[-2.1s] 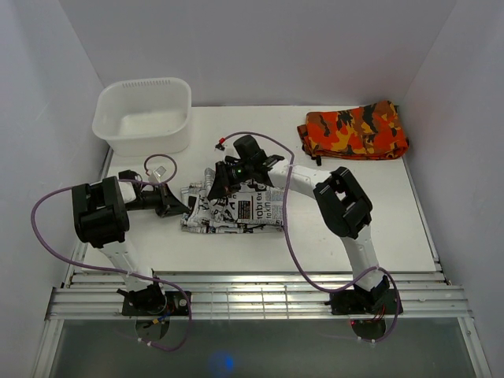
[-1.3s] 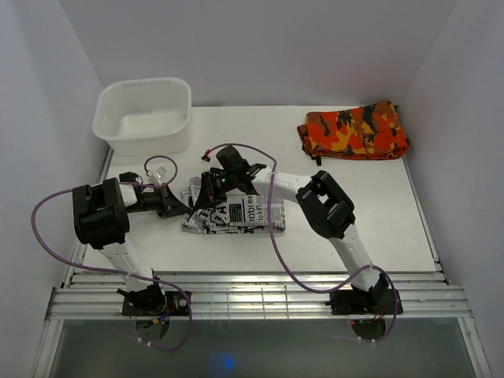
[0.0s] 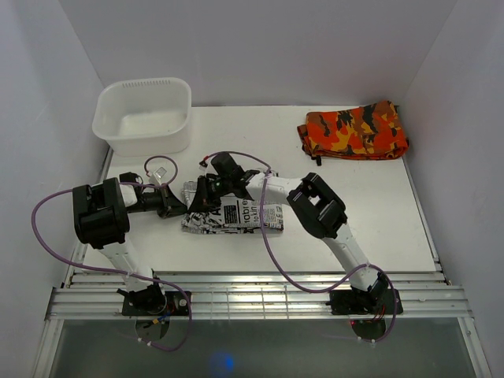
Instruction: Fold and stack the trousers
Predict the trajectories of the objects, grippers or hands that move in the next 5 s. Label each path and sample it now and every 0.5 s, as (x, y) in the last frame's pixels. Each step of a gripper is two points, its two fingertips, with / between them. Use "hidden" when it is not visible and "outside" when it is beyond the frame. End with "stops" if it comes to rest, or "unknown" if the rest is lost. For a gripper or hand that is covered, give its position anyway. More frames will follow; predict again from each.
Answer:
newspaper-print trousers: (232, 205) (232, 204) (232, 203) (231, 205) (231, 206) (230, 206) (228, 196) stops
robot's left gripper: (190, 210)/(191, 210) (172, 201)/(179, 195) (180, 188)/(188, 189) (195, 224)/(199, 219) (189, 203)/(194, 201) (193, 191)/(198, 187) (177, 183)/(187, 179) (172, 194)/(184, 191) (225, 187)/(234, 208) (246, 201)/(252, 221) (248, 205)/(252, 217)
robot's right gripper: (188, 213)/(189, 214) (181, 199)/(191, 201) (232, 183)/(238, 180) (254, 227)/(260, 228) (253, 203)/(258, 201) (246, 191)/(252, 191) (261, 173)/(274, 172) (273, 207)/(288, 210) (272, 211)/(273, 211) (268, 202)/(269, 203) (268, 196)/(268, 196)

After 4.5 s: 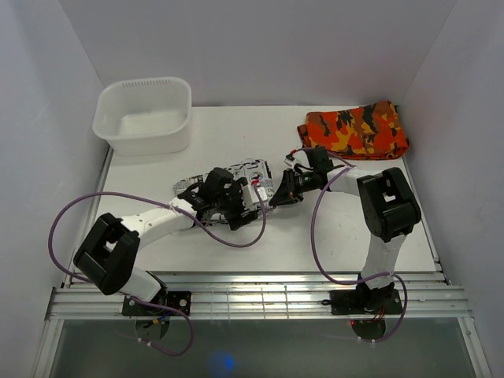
newspaper-print trousers: (226, 195) (225, 194) (226, 193) (227, 192) (229, 190) (235, 191) (247, 174) (254, 166) (264, 153) (303, 118) (332, 117)
robot's left gripper: (244, 199)/(251, 221) (246, 203)/(252, 220) (250, 209)/(250, 209) (252, 208)/(252, 208) (255, 206)/(255, 206) (203, 166)/(217, 177) (196, 210)/(209, 201) (226, 197)/(230, 194) (245, 166)/(245, 166) (286, 135)/(286, 135) (303, 144)/(304, 144)
robot's right gripper: (269, 204)/(270, 204) (268, 198)/(268, 198) (267, 194)/(273, 201) (263, 197)/(273, 210) (253, 198)/(257, 204) (259, 191)/(261, 192) (271, 184)/(273, 184) (279, 181)/(281, 180) (296, 155)/(298, 154) (345, 123)/(347, 122) (360, 130)/(363, 129)

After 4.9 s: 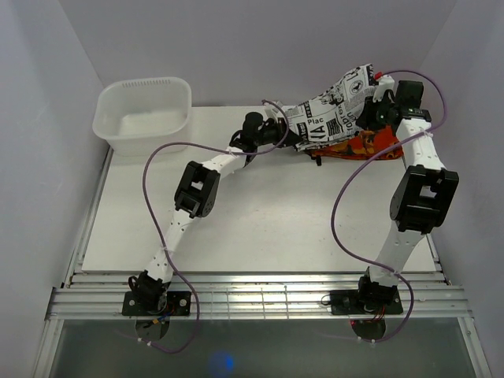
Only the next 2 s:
newspaper-print trousers: (330, 114) (337, 123) (358, 119) (360, 122) (361, 123)
robot's left gripper: (301, 140)/(302, 140) (293, 142)/(303, 145) (271, 156)/(282, 157) (269, 162)/(280, 163) (248, 158)/(261, 158)
robot's right gripper: (358, 123)/(361, 122) (362, 136)/(365, 135) (383, 131)/(386, 132) (379, 134)/(389, 136) (387, 121)/(410, 120)

